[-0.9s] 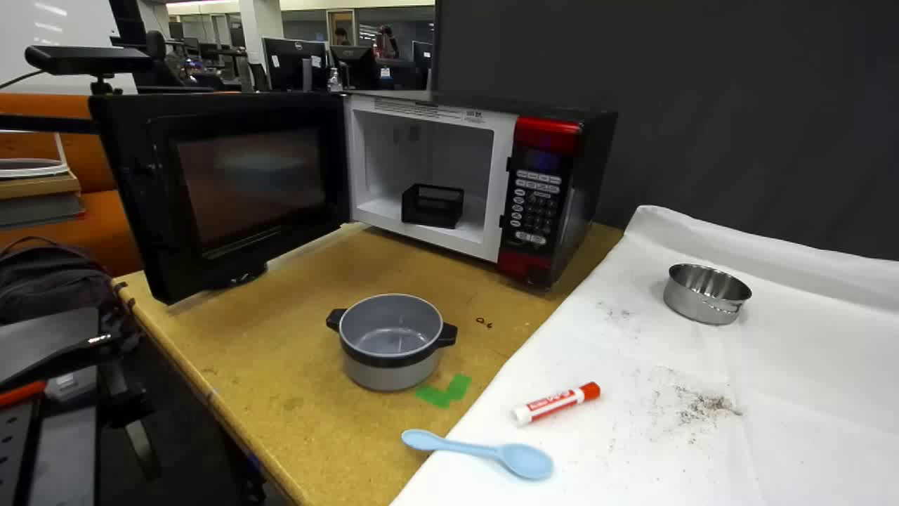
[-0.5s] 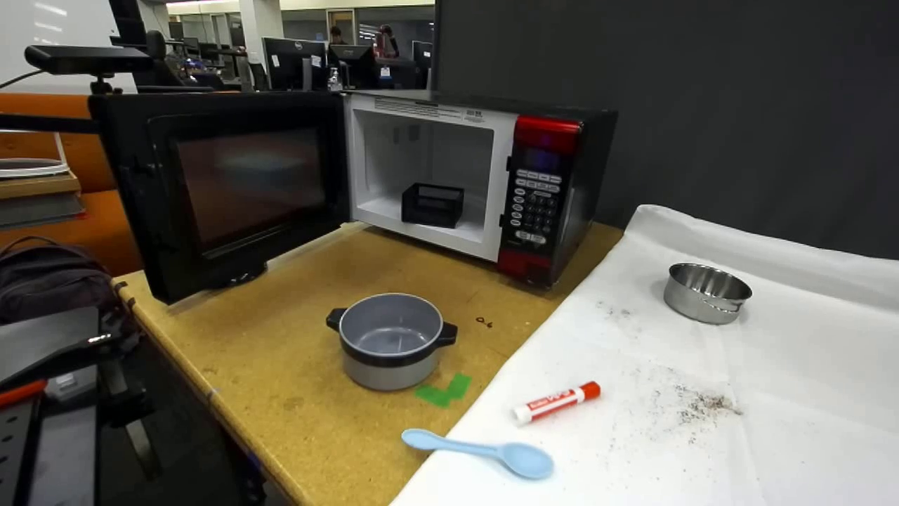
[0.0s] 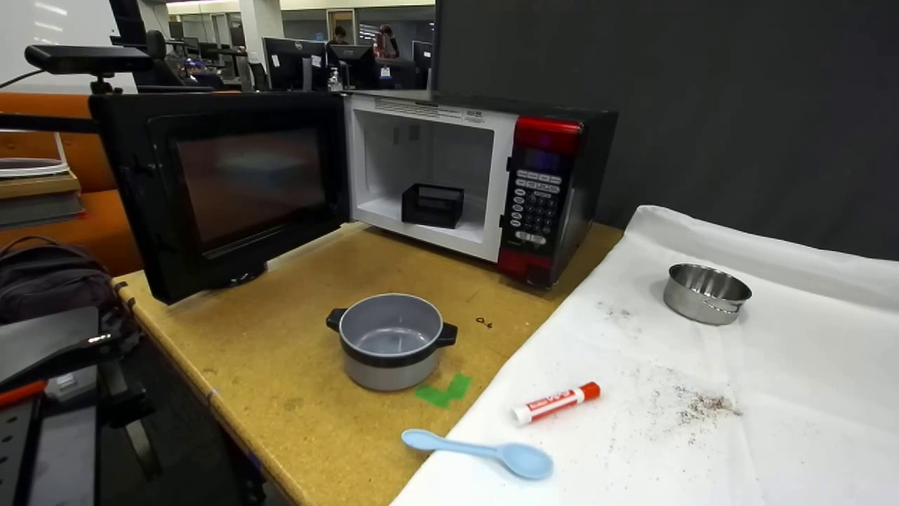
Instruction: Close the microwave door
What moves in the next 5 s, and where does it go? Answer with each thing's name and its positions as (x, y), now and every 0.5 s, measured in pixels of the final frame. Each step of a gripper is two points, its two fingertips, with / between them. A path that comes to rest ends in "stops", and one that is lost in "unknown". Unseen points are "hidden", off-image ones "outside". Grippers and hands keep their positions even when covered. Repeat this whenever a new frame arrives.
red and black microwave door: (225, 190) (225, 190) (229, 191) (234, 192) (240, 194) (277, 196) (334, 195) (372, 193) (386, 191) (395, 189) (396, 188)
black robot gripper: outside (160, 74)/(167, 74) (175, 89)/(182, 89) (198, 110)/(205, 110) (220, 131)/(228, 131) (255, 133)/(263, 133) (298, 121)/(307, 121) (326, 122)/(334, 122) (331, 130)/(340, 130) (325, 135)/(335, 135) (339, 153)/(350, 152)

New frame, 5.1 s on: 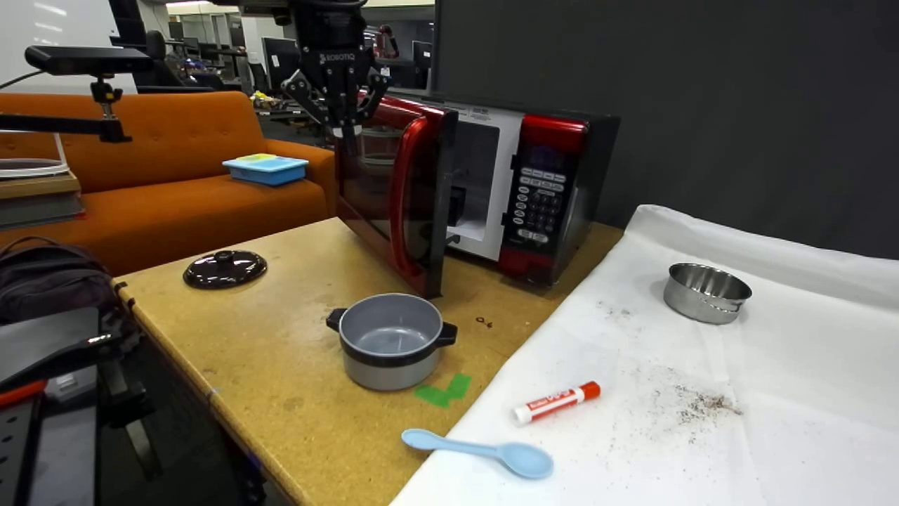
red and black microwave door: (396, 188) (402, 185) (409, 182) (415, 178) (418, 177) (421, 176) stops
black robot gripper: (341, 156)/(353, 155) (373, 145)/(383, 144) (405, 135)/(414, 134) (435, 125)/(443, 124) (444, 126)/(452, 125) (453, 127)/(460, 126) (459, 127)/(466, 125) (450, 117)/(457, 116) (442, 112)/(449, 112) (392, 74)/(399, 74) outside

